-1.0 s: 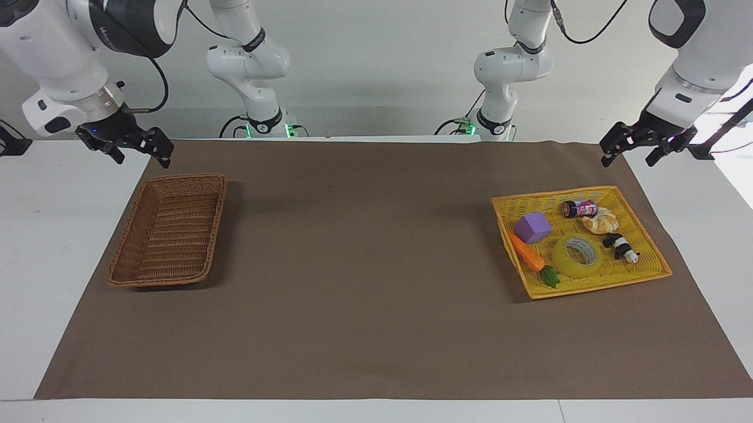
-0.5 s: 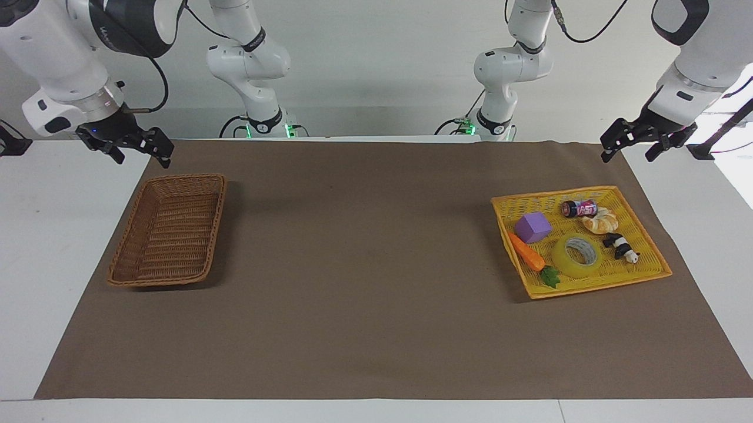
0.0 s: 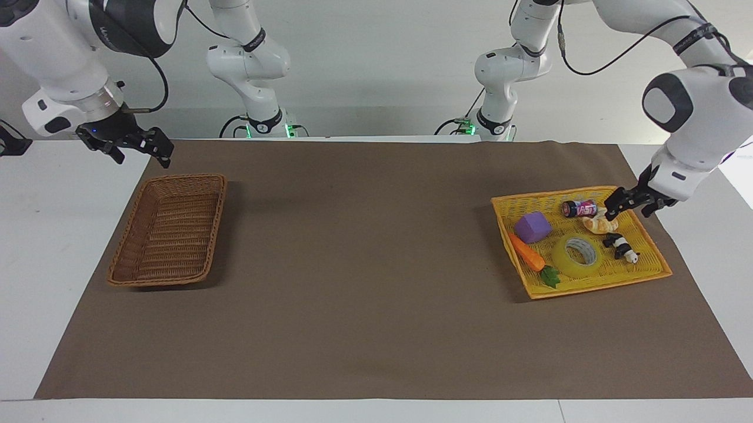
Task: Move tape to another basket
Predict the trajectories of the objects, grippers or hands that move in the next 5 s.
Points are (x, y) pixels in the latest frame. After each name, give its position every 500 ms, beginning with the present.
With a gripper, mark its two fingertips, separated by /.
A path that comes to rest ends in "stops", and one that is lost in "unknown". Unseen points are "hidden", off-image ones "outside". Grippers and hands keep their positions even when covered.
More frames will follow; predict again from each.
yellow tape roll: (576, 255) (576, 255) (576, 255) (571, 251) (555, 240) (488, 223) (419, 203) (398, 194) stops
robot's left gripper: (613, 210)/(649, 206) (598, 243)/(619, 239) (588, 258)/(607, 254) (587, 261)/(595, 259) (596, 250)/(604, 249) (472, 224)/(480, 223) (412, 205)/(421, 205) (411, 202)/(419, 201) stops
robot's right gripper: (123, 160)/(165, 164) (123, 160)/(165, 164) (123, 160)/(165, 164) (123, 160)/(165, 164) (123, 160)/(165, 164) (123, 160)/(165, 164) (147, 169)/(187, 165) (261, 202)/(278, 184) (346, 216)/(359, 203) (366, 206)/(379, 192) (372, 201)/(386, 186)

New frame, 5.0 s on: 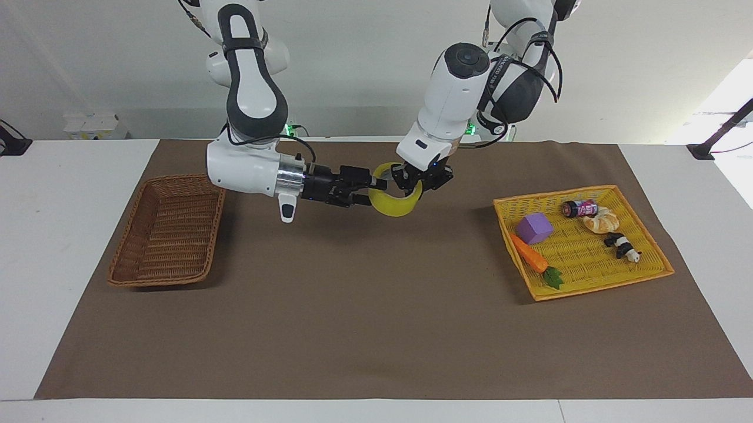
yellow tape roll: (395, 189) (395, 189) (395, 189) (374, 194) (287, 211) (206, 207) (180, 207) (183, 215) (181, 220) (179, 227) (179, 227)
robot's left gripper: (408, 198)/(416, 198) (408, 198)/(417, 198) (409, 197)/(417, 197) (401, 193)/(427, 191) (474, 192)/(509, 183) (584, 204)/(613, 191) (609, 204)/(634, 188) (614, 204)/(639, 187) (628, 157)/(659, 145) (611, 155)/(646, 144) (606, 158)/(641, 147)
robot's right gripper: (372, 201)/(386, 186) (374, 199)/(386, 186) (378, 197)/(386, 188) (375, 198)/(384, 189) (295, 211)/(303, 203) (177, 201)/(184, 192) (165, 206)/(171, 196) (171, 215)/(177, 205) (166, 221)/(176, 206) (138, 228)/(163, 209) (123, 203)/(160, 188)

